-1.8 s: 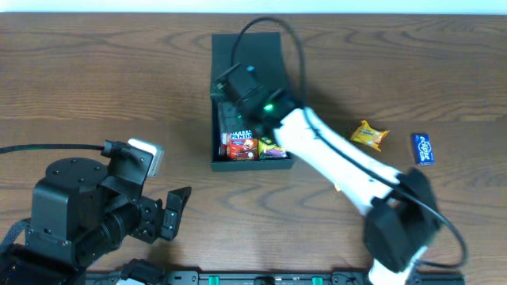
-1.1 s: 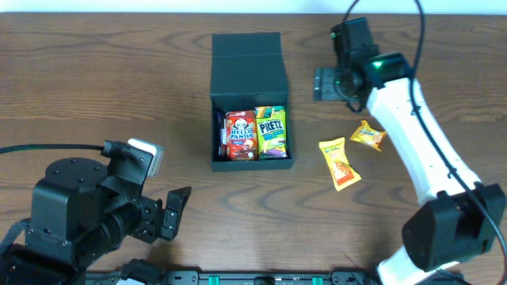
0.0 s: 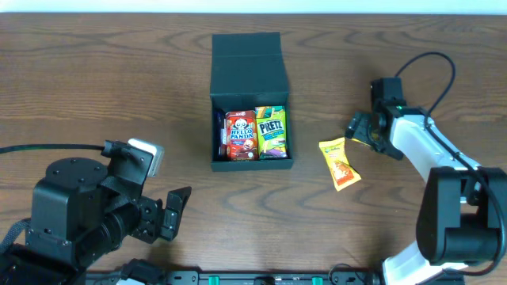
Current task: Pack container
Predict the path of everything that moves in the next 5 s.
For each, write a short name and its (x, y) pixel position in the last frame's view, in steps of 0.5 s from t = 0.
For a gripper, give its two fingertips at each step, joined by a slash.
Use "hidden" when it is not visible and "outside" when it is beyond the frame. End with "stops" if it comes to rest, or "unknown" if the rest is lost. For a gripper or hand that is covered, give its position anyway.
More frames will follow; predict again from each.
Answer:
small yellow snack packet: (369, 135) hidden (369, 135) (369, 135) (359, 120) (324, 92) (280, 105) (267, 113) stops
right gripper: (348, 129)/(375, 140) (350, 130)/(375, 140) (353, 130)/(372, 138) (356, 130)/(370, 136) (351, 117)/(362, 122) (320, 89)/(331, 92) (273, 104)/(285, 104) (258, 113)/(272, 112) (258, 107)/(275, 104) (257, 93)/(277, 90) (284, 100)/(305, 95)

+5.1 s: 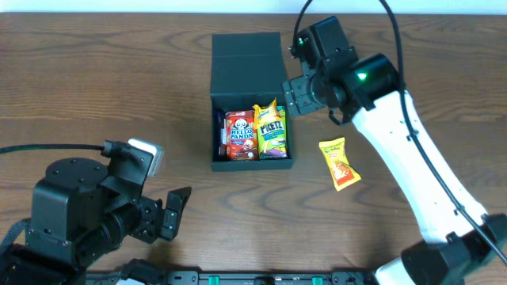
long yellow and orange snack packet: (339, 163) (339, 163) (339, 163) (339, 163) (339, 163) (338, 163) (337, 162) (317, 152) (297, 143) (277, 133) (275, 135)
right gripper: (288, 101)/(310, 96) (310, 133)/(332, 128) (314, 158)/(339, 153) (318, 162)/(344, 158) (318, 164)/(344, 160) (319, 163)/(342, 160) (323, 162)/(338, 159) (304, 149)/(319, 149) (286, 136)/(299, 139) (267, 123)/(280, 128) (265, 112)/(278, 116)

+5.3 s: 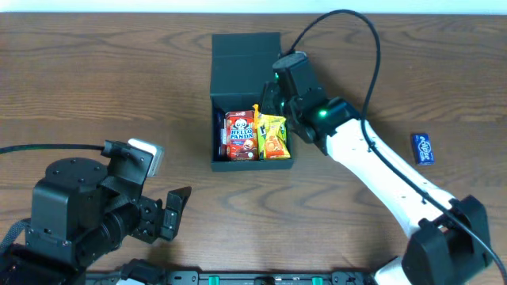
blue Eclipse gum pack: (422, 149) (422, 149) (422, 149) (422, 149) (422, 149) (422, 149) (422, 149) (422, 149) (421, 149) (419, 149) (403, 140)
right gripper: (263, 105)/(277, 108) (264, 120)/(276, 119) (265, 126)/(279, 125) (295, 95)/(315, 94) (378, 110)/(397, 116) (416, 128)/(437, 135) (407, 143)/(432, 148) (407, 148)/(431, 153) (411, 148)/(429, 152) (410, 148)/(427, 151) (395, 140)/(411, 142)

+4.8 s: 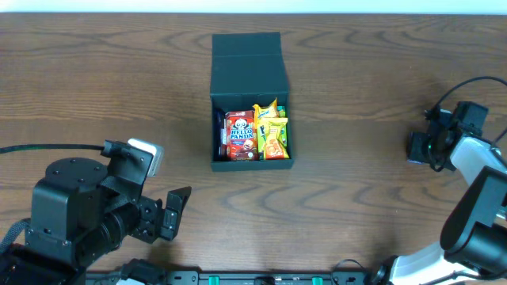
blue Eclipse gum pack: (417, 148) (380, 128) (318, 78) (251, 90) hidden (222, 129) stops
left gripper: (191, 188)/(185, 192) (191, 188)/(185, 192) (191, 188)/(185, 192) (191, 188)/(185, 192) (191, 188)/(185, 192) (191, 188)/(185, 192) (191, 188)/(185, 192) (197, 168)/(192, 173) (208, 136)/(203, 140) (218, 103)/(214, 107) (210, 74)/(207, 77)
right gripper: (410, 147)/(426, 150) (373, 128)/(389, 130) (312, 80)/(328, 81) (245, 97)/(261, 95) (223, 120)/(239, 118) (213, 129)/(230, 126) (216, 113)/(234, 109) (242, 94)/(258, 91) (282, 78)/(292, 78) (321, 63)/(327, 65) (336, 54)/(339, 57)

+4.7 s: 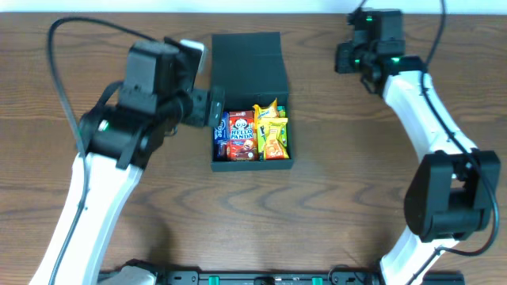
dark green hinged box lid: (248, 63) (248, 63) (248, 63) (248, 63) (248, 63) (248, 63) (251, 59) (252, 50) (252, 60) (252, 84) (252, 109)
left gripper: (223, 90)/(219, 94) (201, 63)/(199, 66) (196, 67)/(195, 70) (204, 76)/(202, 78) (208, 73)/(207, 75) (214, 76)/(213, 79) (216, 68)/(214, 71) (216, 62)/(215, 66) (213, 65)/(211, 69) (206, 73)/(204, 76) (199, 80)/(198, 84)
right gripper: (337, 57)/(341, 60) (335, 52)/(338, 56) (310, 64)/(311, 67) (297, 71)/(299, 74) (287, 79)/(288, 82) (286, 75)/(287, 79) (288, 65)/(289, 68) (290, 59)/(291, 64) (294, 61)/(295, 67) (301, 50)/(302, 55) (309, 40)/(310, 43)

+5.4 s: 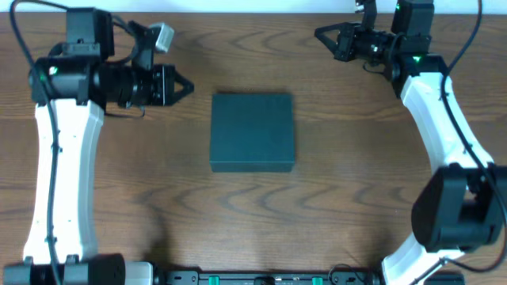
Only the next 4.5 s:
left gripper: (194, 86)/(193, 89) (192, 120)/(190, 123) (189, 153)/(187, 157) (180, 165)/(178, 169) (172, 165)/(168, 169) (177, 181)/(173, 185) (192, 192)/(189, 196) (201, 197)/(199, 200) stops
right gripper: (314, 31)/(316, 34) (300, 61)/(302, 64) (285, 90)/(288, 94) (280, 102)/(282, 106) stops

